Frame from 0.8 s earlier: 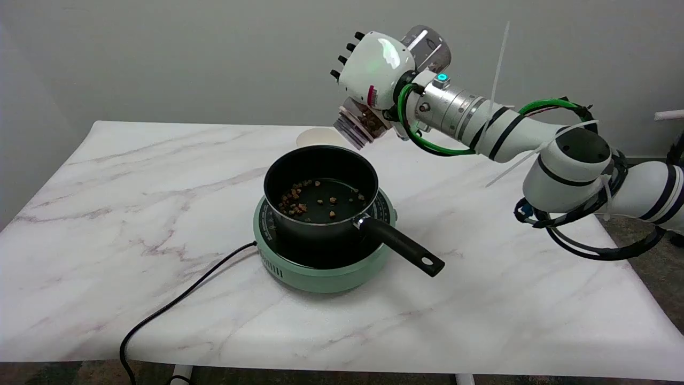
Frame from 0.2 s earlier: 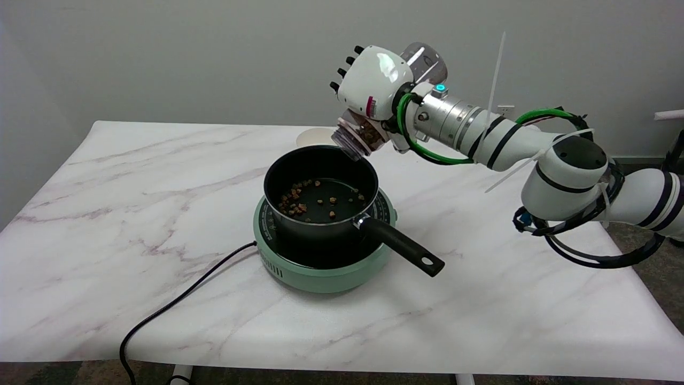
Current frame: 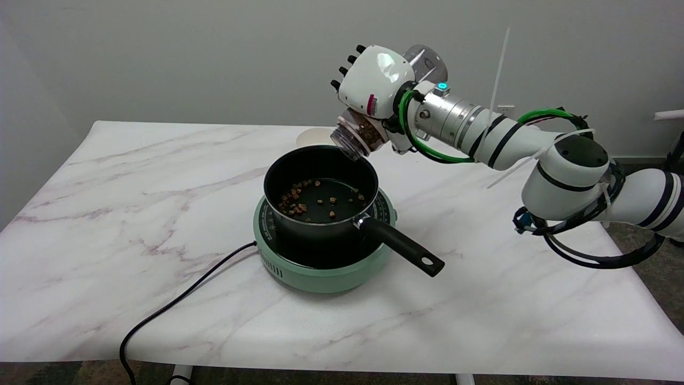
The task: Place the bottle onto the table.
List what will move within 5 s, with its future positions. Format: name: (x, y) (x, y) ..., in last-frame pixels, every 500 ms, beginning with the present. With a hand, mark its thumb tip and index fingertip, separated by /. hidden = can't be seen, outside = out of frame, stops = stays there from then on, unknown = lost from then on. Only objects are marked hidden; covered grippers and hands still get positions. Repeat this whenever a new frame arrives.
clear bottle with brown pellets: (389, 103) (396, 97) (416, 92) (446, 88) (469, 90) (484, 97) (497, 109) (504, 131) (507, 146) stops
white five-fingered robot hand: (395, 140)/(346, 104) (400, 133)/(359, 85) (411, 125)/(388, 70) (428, 118)/(429, 57) (445, 114)/(459, 56) (461, 114)/(477, 66) (476, 119)/(495, 80) (482, 135)/(504, 102) (483, 148)/(507, 116) (481, 153)/(504, 116) (482, 155)/(507, 121)

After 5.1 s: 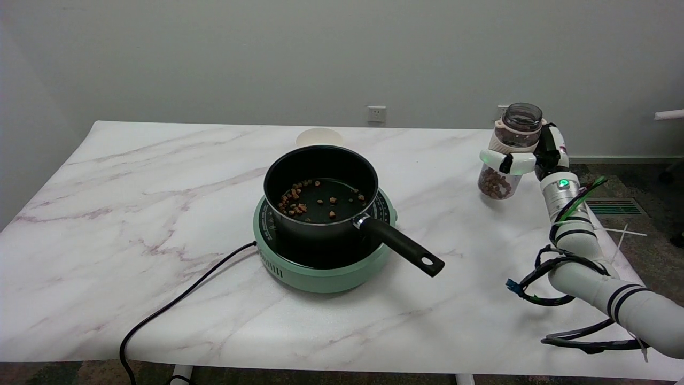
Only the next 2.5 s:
clear bottle with brown pellets: (510, 152) (510, 158) (509, 165) stops
white five-fingered robot hand: (482, 155)/(509, 123) (483, 160)/(510, 130) (483, 165)/(510, 136) (489, 172)/(513, 134) (498, 182)/(518, 126) (509, 186)/(528, 123)

